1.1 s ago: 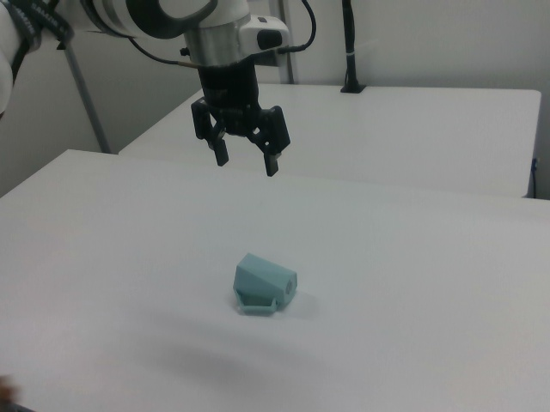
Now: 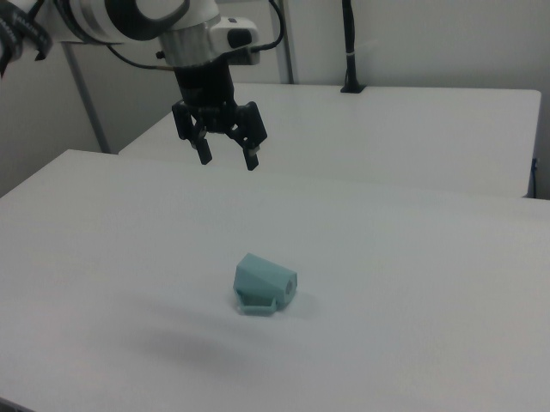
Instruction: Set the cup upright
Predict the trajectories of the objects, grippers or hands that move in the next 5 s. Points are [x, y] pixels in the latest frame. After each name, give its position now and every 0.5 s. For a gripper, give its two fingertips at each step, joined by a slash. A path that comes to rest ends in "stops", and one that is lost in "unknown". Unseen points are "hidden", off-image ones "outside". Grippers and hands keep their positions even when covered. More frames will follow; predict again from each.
teal hexagonal mug: [265, 284] [265, 284] [265, 284] [265, 284] [265, 284] [265, 284] [265, 284] [266, 284] [266, 283] [266, 283] [263, 265]
gripper: [252, 164]/[209, 160] [224, 158]/[190, 166] [189, 180]/[170, 201] [190, 211]/[179, 237] [214, 232]/[205, 259] [243, 239]/[233, 266] [255, 247]/[245, 273] [264, 255]/[255, 279] [269, 262]/[267, 267] [269, 262]/[268, 265] [274, 252]/[273, 254]

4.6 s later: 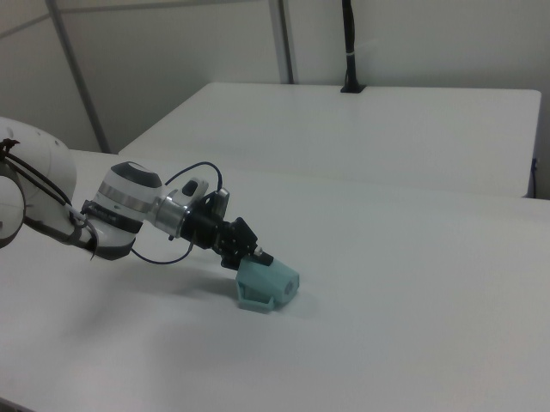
teal hexagonal mug: [266, 283] [263, 259] [251, 246] [236, 238] [225, 236] [230, 250] [235, 264] stops
gripper: [270, 262]/[269, 265] [271, 247]/[271, 248] [259, 215]/[258, 216] [235, 218]/[233, 218] [251, 247]/[249, 246] [251, 262]/[250, 261] [253, 266]/[251, 265] [253, 271]/[252, 270] [258, 276]/[245, 267] [263, 250]/[236, 231] [255, 183]/[223, 170]

